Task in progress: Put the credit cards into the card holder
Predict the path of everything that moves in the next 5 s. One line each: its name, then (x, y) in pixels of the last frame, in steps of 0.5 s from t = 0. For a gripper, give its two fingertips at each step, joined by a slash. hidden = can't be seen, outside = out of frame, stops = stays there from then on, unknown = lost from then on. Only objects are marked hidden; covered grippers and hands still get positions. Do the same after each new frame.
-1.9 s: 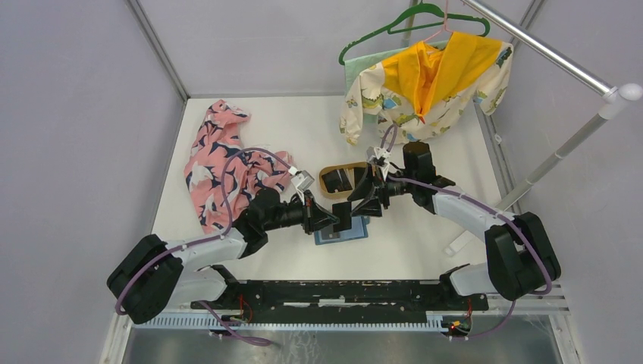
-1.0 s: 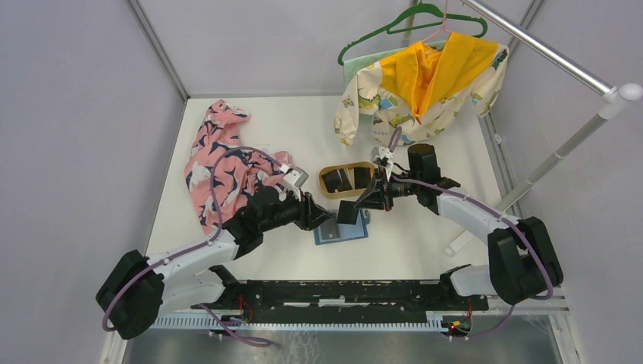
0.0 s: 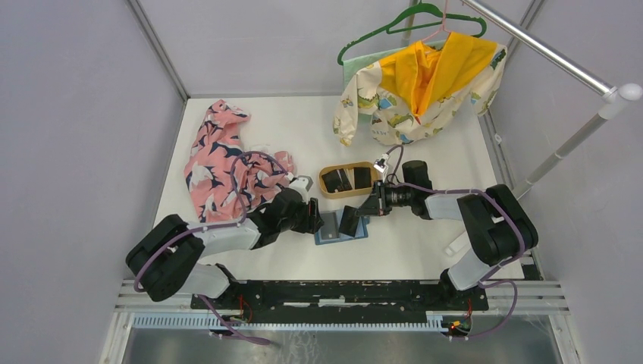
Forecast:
black credit card: (350, 221) (351, 227) (350, 230) (349, 232) (347, 233) (346, 233) (340, 232) (338, 229) hidden hidden hidden
robot's left gripper: (310, 220)/(322, 222) (320, 218)/(327, 220) (323, 218)/(330, 220) (325, 219)/(331, 221) (325, 220)/(331, 221) (325, 220)/(331, 222) (320, 220)/(331, 222) (317, 224)/(322, 225) (338, 227)/(341, 228) (356, 226)/(358, 227) (347, 225)/(355, 226)
robot's right gripper: (356, 213)/(356, 213) (358, 219)/(358, 219) (357, 222)/(357, 222) (357, 224)/(357, 224) (357, 227)/(357, 227) (352, 226)/(352, 226) (347, 223)/(348, 223) (346, 221)/(347, 221) stops

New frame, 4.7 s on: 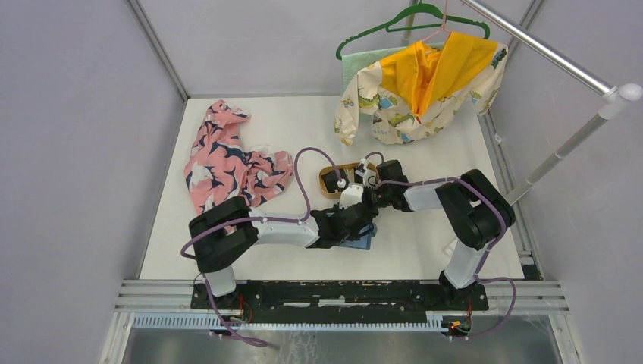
robot's left gripper: (351, 226)/(356, 227) (344, 224)/(354, 226) (341, 221)/(354, 224) (316, 214)/(330, 215) (314, 212)/(324, 211) (319, 215)/(329, 214) (316, 221)/(326, 220) (309, 222)/(322, 219) (318, 223)/(328, 220) (323, 225)/(329, 224) (331, 222)/(337, 221)
robot's right gripper: (344, 220)/(345, 220) (341, 217)/(346, 217) (344, 214)/(351, 212) (353, 213)/(356, 209) (349, 216)/(349, 216) (347, 215)/(347, 215) (342, 217)/(342, 216) (352, 216)/(351, 215) (350, 223)/(350, 222) stops

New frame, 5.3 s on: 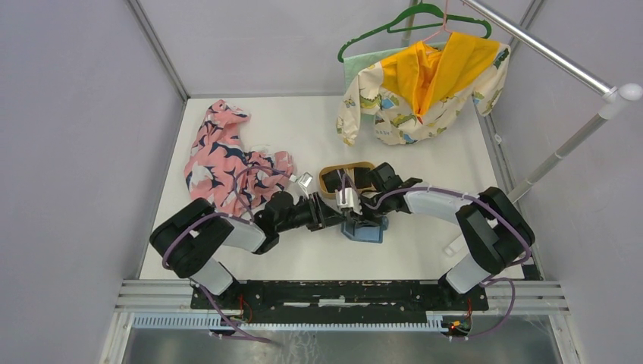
blue card holder: (363, 226) (374, 223) (379, 218) stops
robot's left gripper: (342, 220)/(347, 219) (358, 223)/(362, 222) (367, 218)/(372, 216) (373, 212)/(379, 210) (372, 212)/(375, 212) stops
robot's right gripper: (354, 226)/(354, 225) (363, 220)/(362, 218) (376, 208)/(376, 206) (390, 197)/(392, 191) (385, 212)/(386, 182) (387, 215)/(389, 191) (388, 212)/(391, 193) (389, 200)/(389, 199) (383, 203)/(387, 190) (384, 211)/(389, 198) (383, 212)/(388, 197)

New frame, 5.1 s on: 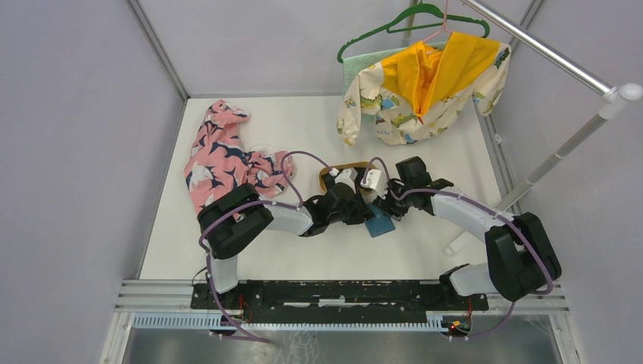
blue card holder: (378, 219) (377, 219) (368, 226) (359, 232) stops
robot's left gripper: (372, 215)/(373, 215) (371, 215)/(372, 215) (363, 219)/(365, 219) (357, 219)/(357, 219) (354, 222)/(354, 222) stops
robot's right gripper: (384, 213)/(388, 200) (386, 207)/(386, 207) (371, 209)/(371, 209) (364, 213)/(366, 202) (362, 220)/(361, 193) (369, 218)/(370, 204) (369, 217)/(370, 208) (370, 211)/(370, 211) (366, 213)/(366, 213) (364, 225)/(364, 225) (363, 225)/(363, 225)

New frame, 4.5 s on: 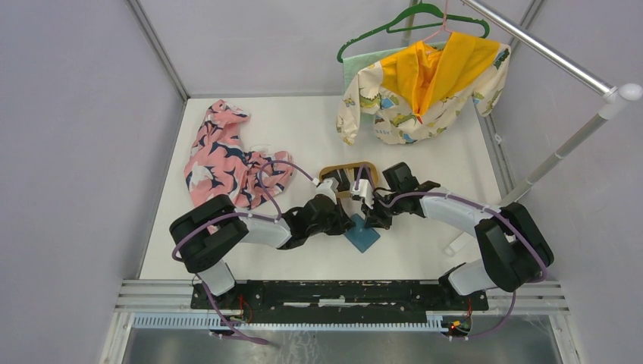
robot's right gripper: (364, 225)/(364, 225) (363, 225)/(363, 225) (357, 212)/(357, 212) (360, 216)/(360, 216) (369, 217)/(369, 217) (373, 221)/(375, 208) (364, 224)/(365, 210) (363, 220)/(364, 213) (364, 215)/(364, 215) (363, 222)/(363, 222) (361, 224)/(361, 224)

